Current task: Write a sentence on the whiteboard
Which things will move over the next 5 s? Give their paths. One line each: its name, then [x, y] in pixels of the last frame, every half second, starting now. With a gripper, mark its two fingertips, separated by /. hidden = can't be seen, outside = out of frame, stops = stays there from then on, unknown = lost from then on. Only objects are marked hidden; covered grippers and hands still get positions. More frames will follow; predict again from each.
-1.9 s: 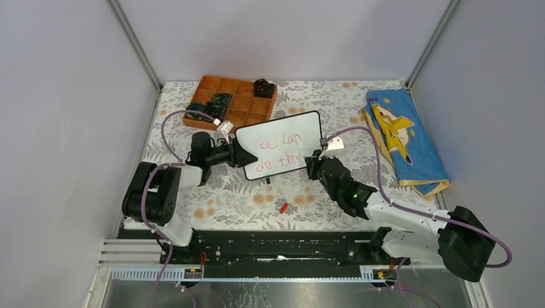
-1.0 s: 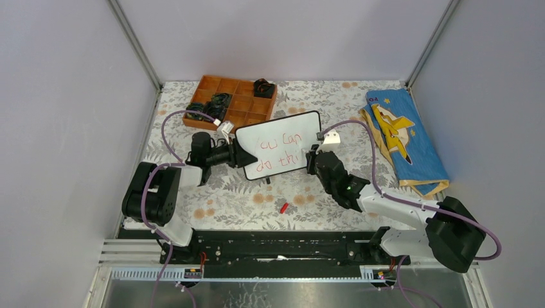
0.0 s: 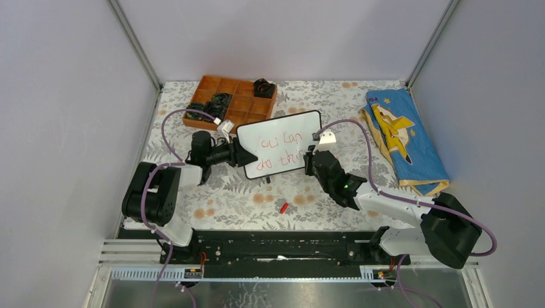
white marker pen: [307, 155] [310, 157] [310, 158] [310, 159] [309, 161] [307, 162] [313, 165] [322, 169] stops
robot's right gripper: [306, 156]/[308, 155] [309, 158]/[310, 158] [310, 159]/[311, 159] [310, 161]/[312, 161] [308, 163]/[309, 163] [305, 165]/[307, 165] [311, 164]/[312, 164] [320, 167]/[322, 167] [319, 165]/[320, 164] stops

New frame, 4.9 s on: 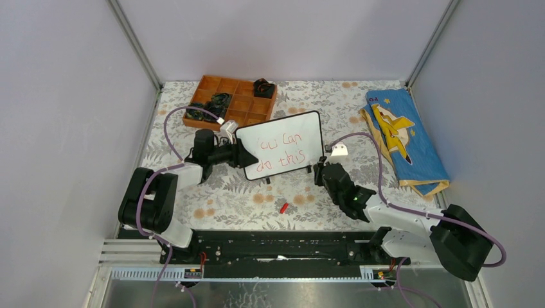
robot's left gripper: [254, 157]/[258, 158] [254, 157]/[258, 159] [254, 157]/[258, 159] [254, 156]/[258, 157] [254, 156]/[259, 158] [254, 157]/[259, 158] [253, 155]/[258, 157] [247, 150]/[256, 154] [240, 148]/[252, 152] [230, 147]/[245, 149] [221, 147]/[240, 146]

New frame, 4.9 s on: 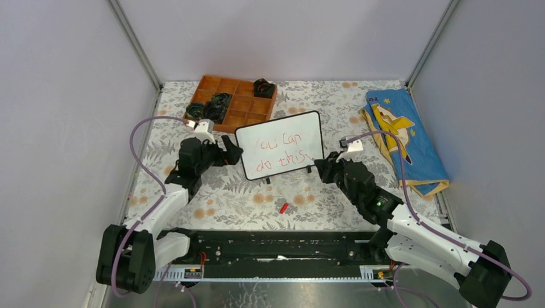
white marker pen: [318, 163] [311, 158] [281, 149] [268, 146] [264, 145] [262, 144] [263, 145] [266, 149] [271, 152] [295, 164] [318, 176]
robot's left gripper: [223, 148]/[242, 148] [220, 150]/[239, 148] [226, 151]/[243, 150] [226, 152]/[242, 151] [226, 152]/[242, 151] [226, 151]/[242, 150] [226, 151]/[242, 151] [226, 152]/[242, 151] [225, 152]/[241, 151] [197, 151]/[218, 143] [224, 161]/[244, 162]
robot's right gripper: [317, 160]/[318, 160] [309, 156]/[310, 156] [278, 147]/[280, 146] [265, 144]/[266, 143] [262, 144]/[264, 143] [261, 143]/[263, 142] [262, 143]/[263, 143] [266, 148]/[267, 147] [266, 146]/[267, 145] [286, 151]/[287, 150] [321, 173]/[322, 173]

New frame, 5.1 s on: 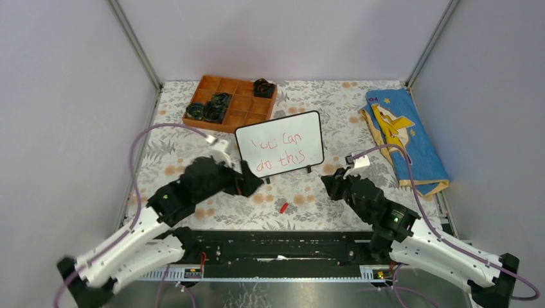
white marker pen: [324, 179] [331, 183] [337, 183] [339, 182] [339, 181] [336, 176] [327, 164] [302, 152] [274, 146] [263, 140] [258, 138]
red marker cap: [284, 208] [284, 208] hidden hidden hidden [280, 195] [271, 158] [250, 125] [232, 107] [222, 105] [218, 105]
robot's left gripper: [244, 177]/[264, 182] [273, 204]/[292, 216] [280, 206]/[292, 213] [281, 205]/[289, 210] [284, 205]/[289, 208] [286, 206]/[287, 207] [282, 167]/[283, 167] [249, 116]/[250, 116] [225, 99]/[225, 99] [219, 102]/[219, 101] [216, 102]/[215, 101]
robot's right gripper: [323, 177]/[325, 176] [331, 181]/[333, 181] [337, 181]/[338, 181] [339, 180]/[340, 180] [338, 180]/[340, 180] [338, 179]/[339, 179] [331, 168]/[333, 168] [282, 152]/[283, 151] [265, 146]/[267, 144] [261, 138]/[262, 136] [256, 137]/[258, 135]

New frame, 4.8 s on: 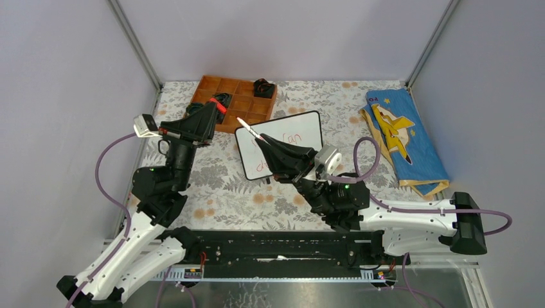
red marker cap: [218, 105] [219, 105] [220, 107] [222, 107] [223, 108] [223, 109] [224, 110] [225, 111] [229, 111] [232, 111] [233, 111]
robot's left gripper: [216, 102]/[215, 101] [217, 102]/[216, 102] [219, 103]/[218, 103] [221, 105]/[220, 104] [221, 105]/[220, 104] [222, 105]/[221, 105] [223, 106]/[222, 106] [224, 107]/[223, 107] [228, 107]/[227, 107] [230, 108]/[229, 108] [234, 108]/[233, 107]
robot's right gripper: [258, 137]/[259, 135] [254, 137]/[255, 135] [251, 137]/[253, 136] [251, 137]/[253, 135] [251, 137]/[253, 135] [252, 137]/[253, 135] [252, 136]/[254, 134] [253, 136]/[254, 134] [250, 135]/[252, 134] [249, 133]/[251, 131] [249, 130]/[250, 128]

